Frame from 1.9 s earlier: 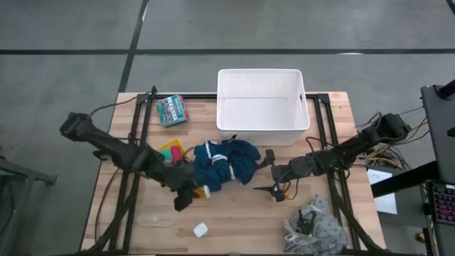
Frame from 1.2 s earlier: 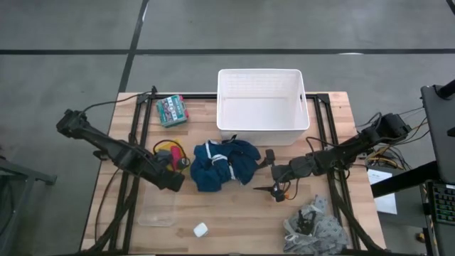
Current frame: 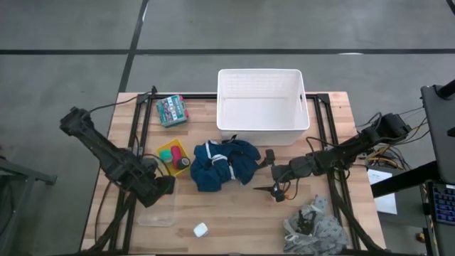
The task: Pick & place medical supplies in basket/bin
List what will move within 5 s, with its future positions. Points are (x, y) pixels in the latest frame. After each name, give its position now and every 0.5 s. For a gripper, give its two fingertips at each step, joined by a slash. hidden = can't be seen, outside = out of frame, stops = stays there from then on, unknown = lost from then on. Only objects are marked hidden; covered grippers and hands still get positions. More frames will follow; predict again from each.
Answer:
robot's left gripper: (157, 187)/(165, 187) (157, 193)/(165, 193) (156, 191)/(164, 190) (159, 192)/(166, 190) (160, 193)/(167, 191) (160, 193)/(168, 192) (159, 194)/(170, 192) (160, 195)/(172, 193) (175, 186)/(184, 192) (187, 200)/(196, 211) (195, 218)/(202, 230)

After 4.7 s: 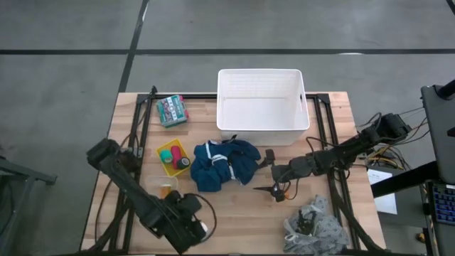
small white square container: (200, 230) (200, 230) (200, 230) (200, 230) (200, 230) (200, 230) (200, 229) (189, 219) (171, 203) (159, 193) hidden
robot's left gripper: (193, 209)/(200, 220) (195, 222)/(202, 235) (196, 228)/(202, 241) (196, 227)/(202, 239) (196, 226)/(202, 238) (197, 227)/(201, 237) (197, 227)/(201, 237) (191, 223)/(198, 230) (161, 201)/(171, 204) (153, 195)/(162, 195) (157, 201)/(167, 201)

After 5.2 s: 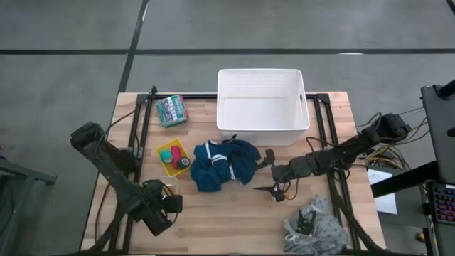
robot's left gripper: (161, 205)/(170, 205) (162, 205)/(171, 205) (160, 206)/(174, 206) (160, 210)/(175, 209) (171, 197)/(182, 202) (181, 186)/(190, 195) (197, 174)/(202, 190) (207, 177)/(208, 195) stops

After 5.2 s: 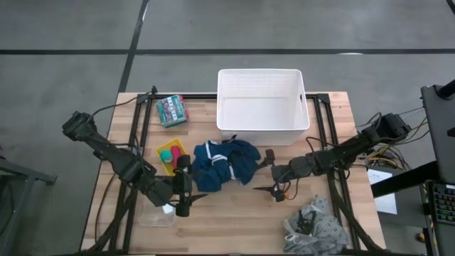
orange pill bottle with white cap: (280, 196) (280, 196) (280, 196) (280, 196) hidden hidden hidden hidden hidden (251, 196) (239, 195)
robot's right gripper: (253, 188)/(250, 171) (253, 188)/(250, 170) (250, 186)/(247, 168) (262, 192)/(259, 175) (271, 201)/(270, 185) (274, 201)/(272, 186) (273, 204)/(272, 189) (273, 201)/(272, 191) (272, 202)/(270, 192) (253, 202)/(252, 191) (230, 200)/(231, 188)

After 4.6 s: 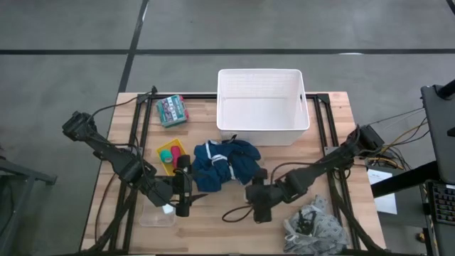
orange pill bottle with white cap: (251, 196) (236, 194) (221, 193) (205, 200) (197, 204) stops
robot's right gripper: (246, 202)/(246, 191) (228, 198)/(229, 186) (219, 198)/(220, 186) (201, 207)/(203, 195) (194, 208)/(195, 197) (194, 207)/(195, 196) (194, 207)/(195, 196) (194, 207)/(195, 196) stops

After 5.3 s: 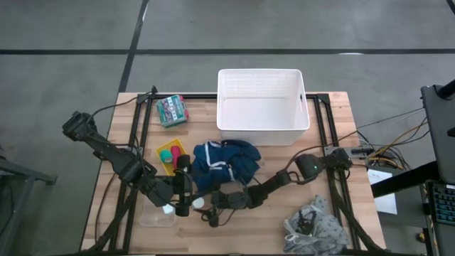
robot's left gripper: (207, 176)/(207, 194) (207, 176)/(207, 194) (207, 176)/(207, 194) (207, 176)/(207, 194) (207, 176)/(207, 194) (207, 176)/(207, 194) (207, 176)/(207, 194) (207, 176)/(207, 194) (207, 176)/(207, 194) (202, 183)/(202, 200) (202, 190)/(202, 206)
robot's right gripper: (193, 208)/(196, 191) (200, 206)/(207, 190) (216, 203)/(224, 187) (247, 205)/(251, 187) (272, 197)/(272, 178) (279, 189)/(279, 170) stops

